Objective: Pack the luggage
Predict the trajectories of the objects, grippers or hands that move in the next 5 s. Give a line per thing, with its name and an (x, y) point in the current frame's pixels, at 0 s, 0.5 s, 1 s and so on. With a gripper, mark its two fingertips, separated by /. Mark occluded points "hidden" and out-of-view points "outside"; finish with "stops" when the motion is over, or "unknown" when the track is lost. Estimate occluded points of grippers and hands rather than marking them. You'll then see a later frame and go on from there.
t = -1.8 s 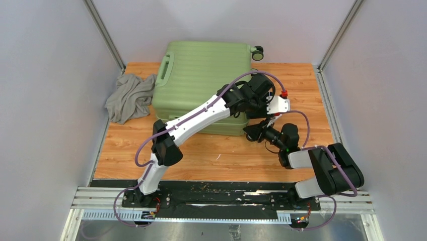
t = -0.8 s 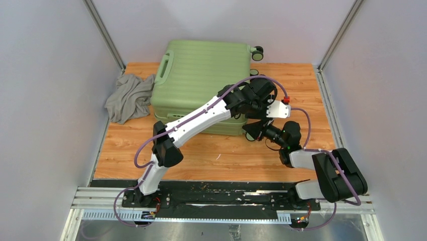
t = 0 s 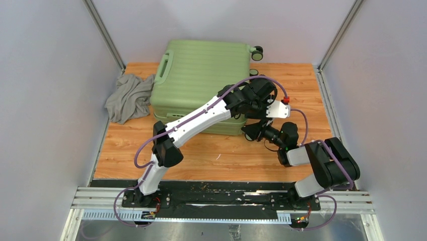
robot's left gripper: (258, 103)/(257, 113) (258, 103)/(257, 113) (256, 102)/(256, 112) (256, 104)/(257, 113) (260, 103)/(261, 112) (259, 107)/(260, 116) (267, 98)/(270, 114) (214, 59)/(227, 79) (148, 95)/(164, 109) (149, 87)/(163, 91) (153, 74)/(163, 74)
robot's right gripper: (242, 127)/(244, 126) (242, 127)/(242, 127) (240, 128)/(240, 128) (242, 130)/(242, 130) (243, 129)/(243, 129) (237, 132)/(237, 132) (228, 142)/(228, 142) (243, 130)/(252, 127) (241, 132)/(252, 129) (243, 134)/(255, 131) (245, 132)/(256, 130)

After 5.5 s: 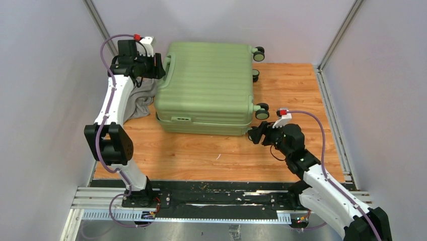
robot's left gripper: (155, 71)/(165, 73) (161, 75)/(167, 76) (167, 66)/(173, 67) (171, 62)/(177, 63) (154, 72)/(168, 75) (158, 69)/(168, 71) (158, 77)/(167, 78) (162, 76)/(167, 77) (180, 64)/(180, 64) (154, 73)/(162, 73) (160, 75)/(163, 75)
robot's right gripper: (249, 130)/(260, 129) (249, 128)/(261, 127) (245, 127)/(254, 123) (246, 127)/(252, 123) (246, 127)/(253, 123) (248, 126)/(255, 122) (248, 126)/(255, 122) (250, 125)/(259, 120) (246, 130)/(254, 125) (243, 129)/(247, 126) (243, 128)/(243, 128)

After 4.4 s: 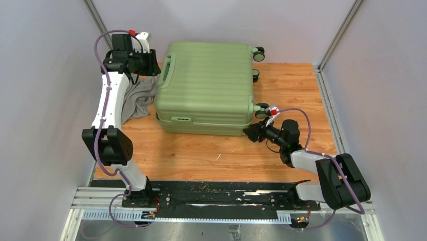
robot's left gripper: (155, 70)/(162, 71) (159, 76)/(164, 76) (171, 66)/(171, 66) (143, 76)/(149, 77) (140, 108)/(148, 109) (152, 115)/(159, 117) (138, 97)/(147, 97) (143, 87)/(151, 85) (149, 85)/(157, 83) (158, 82)/(159, 82) (158, 81)/(159, 81)
robot's right gripper: (243, 130)/(248, 126) (243, 128)/(243, 128) (243, 130)/(243, 130) (235, 139)/(242, 134) (231, 127)/(241, 124) (248, 106)/(258, 106) (252, 96)/(261, 97) (255, 117)/(265, 116) (255, 126)/(265, 125) (253, 128)/(264, 125) (246, 126)/(259, 121)

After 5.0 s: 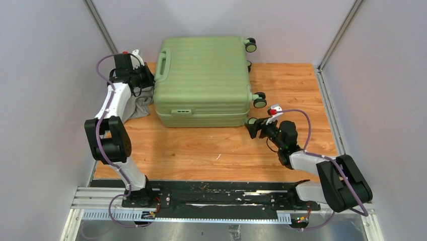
green hard-shell suitcase: (204, 82) (204, 81) (204, 81) (204, 81) (204, 82) (203, 85) (202, 87) (201, 90) stops
robot's left gripper: (158, 81)/(159, 81) (158, 80)/(159, 80) (158, 79)/(158, 79) (158, 79)/(158, 79) (157, 81)/(158, 81) (155, 80)/(155, 80) (155, 80)/(155, 80) (151, 78)/(151, 78) (153, 87)/(153, 86) (153, 85)/(153, 85) (151, 67)/(151, 67)
robot's right gripper: (246, 124)/(258, 119) (241, 118)/(247, 114) (243, 117)/(244, 116) (244, 117)/(244, 117) (245, 118)/(245, 118) (239, 124)/(239, 124) (239, 133)/(239, 133) (231, 137)/(231, 137) (234, 136)/(243, 130) (237, 137)/(246, 131) (236, 135)/(242, 132)

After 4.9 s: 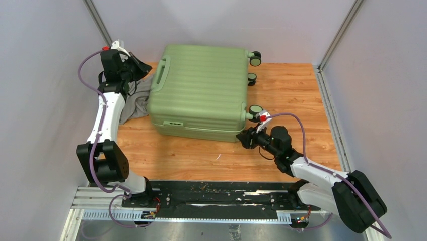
green hard-shell suitcase: (199, 93) (199, 93) (199, 93) (199, 93) (209, 95) stops
robot's left gripper: (151, 67)/(151, 67) (147, 76)/(154, 73) (147, 82)/(154, 79) (151, 80)/(156, 78) (154, 92)/(162, 89) (159, 98)/(165, 96) (165, 94)/(166, 93) (165, 92)/(166, 92) stops
robot's right gripper: (236, 135)/(242, 131) (238, 139)/(243, 136) (238, 139)/(244, 136) (239, 140)/(244, 137) (239, 141)/(244, 138) (242, 139)/(247, 137) (247, 137)/(253, 135) (251, 135)/(258, 133) (249, 135)/(255, 132) stops

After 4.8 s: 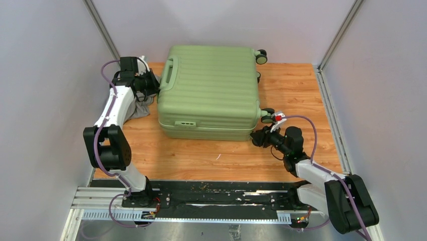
robot's right gripper: (250, 133)/(255, 131) (251, 132)/(253, 131) (249, 135)/(250, 134) (234, 143)/(234, 143) (245, 130)/(253, 127) (251, 135)/(262, 132) (252, 131)/(258, 129) (254, 130)/(259, 129) (256, 131)/(256, 131) (254, 132)/(254, 132) (238, 136)/(238, 136)

